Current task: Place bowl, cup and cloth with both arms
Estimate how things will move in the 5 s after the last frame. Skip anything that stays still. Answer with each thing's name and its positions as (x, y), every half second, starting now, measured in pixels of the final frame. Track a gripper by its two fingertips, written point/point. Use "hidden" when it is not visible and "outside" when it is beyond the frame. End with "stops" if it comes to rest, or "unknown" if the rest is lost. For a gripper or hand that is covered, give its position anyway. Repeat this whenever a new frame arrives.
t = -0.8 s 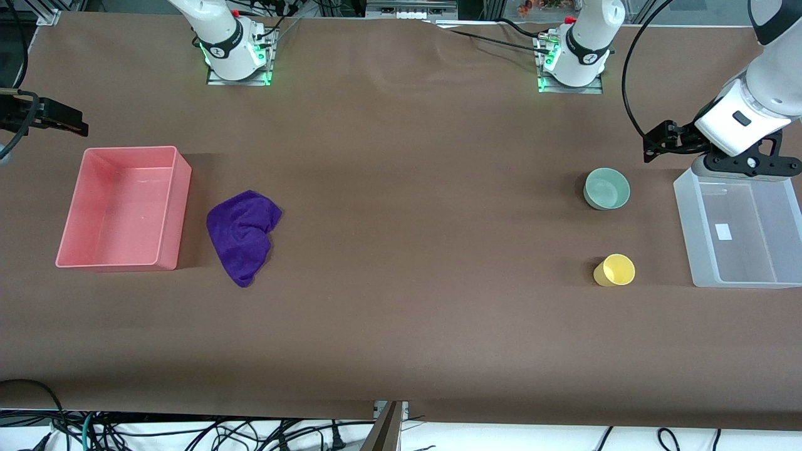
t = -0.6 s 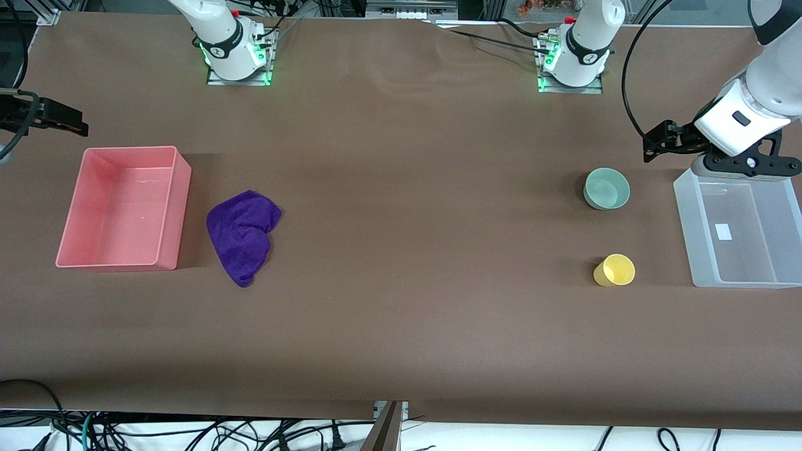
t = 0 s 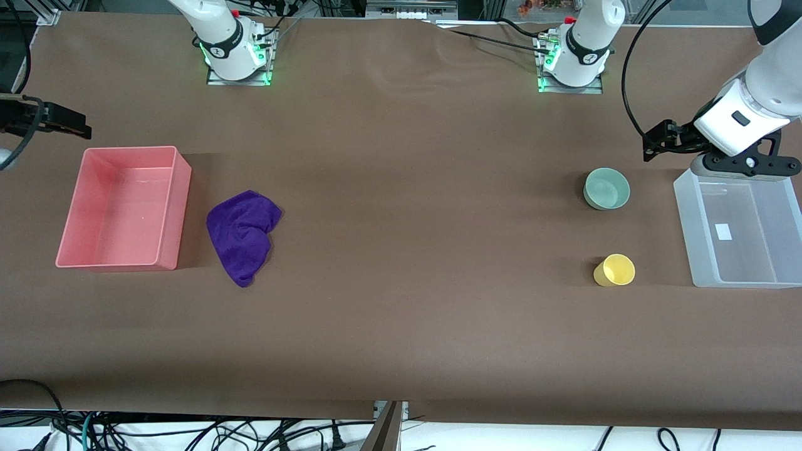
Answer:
purple cloth: (243, 234) (243, 234) (243, 234) (243, 234) (243, 234) (242, 234) (231, 230) (186, 208) (119, 193) (119, 194) (129, 199)
green bowl: (606, 189) (606, 189) (606, 189) (606, 189) (606, 189) (605, 189) (616, 186) (682, 185) (733, 198) (731, 214) (727, 218)
robot's left gripper: (647, 157)/(696, 160) (640, 154)/(688, 159) (621, 170)/(663, 173) (609, 191)/(642, 200) (602, 190)/(627, 208) (607, 199)/(619, 211) (618, 206)/(619, 207) (694, 204)/(694, 205) (765, 207)/(766, 208) (738, 230)/(746, 239) (747, 225)/(775, 253)
robot's right gripper: (34, 134)/(88, 134) (82, 170)/(129, 168) (163, 215)/(201, 210) (207, 229)/(240, 224) (221, 231)/(247, 226) (235, 229)/(236, 229) (219, 222)/(219, 222) (166, 195)/(167, 195) (80, 174)/(81, 174) (95, 180)/(96, 179) (94, 185)/(111, 181)

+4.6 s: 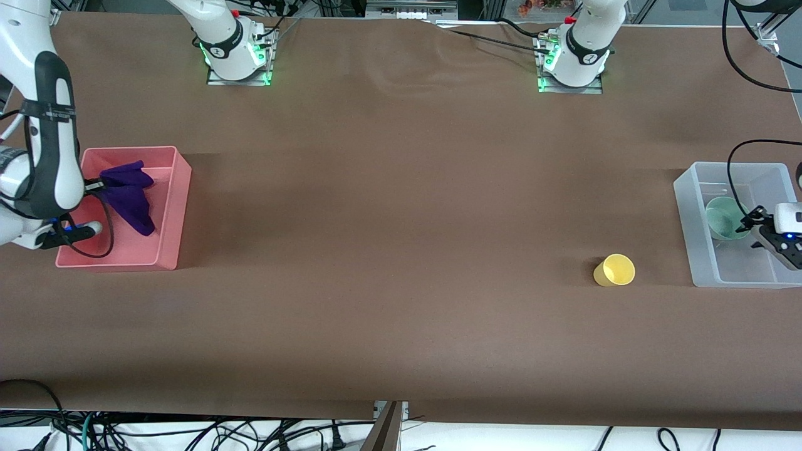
yellow cup: (614, 271) (614, 271) (614, 271) (613, 271) (620, 261) (667, 230) (743, 214) (742, 219) hidden hidden (736, 223)
robot's left gripper: (739, 230)/(753, 243) (741, 224)/(771, 252) (652, 244)/(688, 258) (609, 269)/(634, 270) (618, 266)/(620, 266) (681, 226)/(683, 227) (762, 217)/(764, 218) (745, 222)/(755, 226) (745, 221)/(783, 240) (679, 206)/(723, 223) (666, 188)/(712, 199)
robot's right gripper: (102, 181)/(103, 181) (85, 186)/(108, 180) (65, 178)/(108, 163) (64, 154)/(116, 147) (23, 153)/(85, 148) (48, 137)/(104, 132) stops

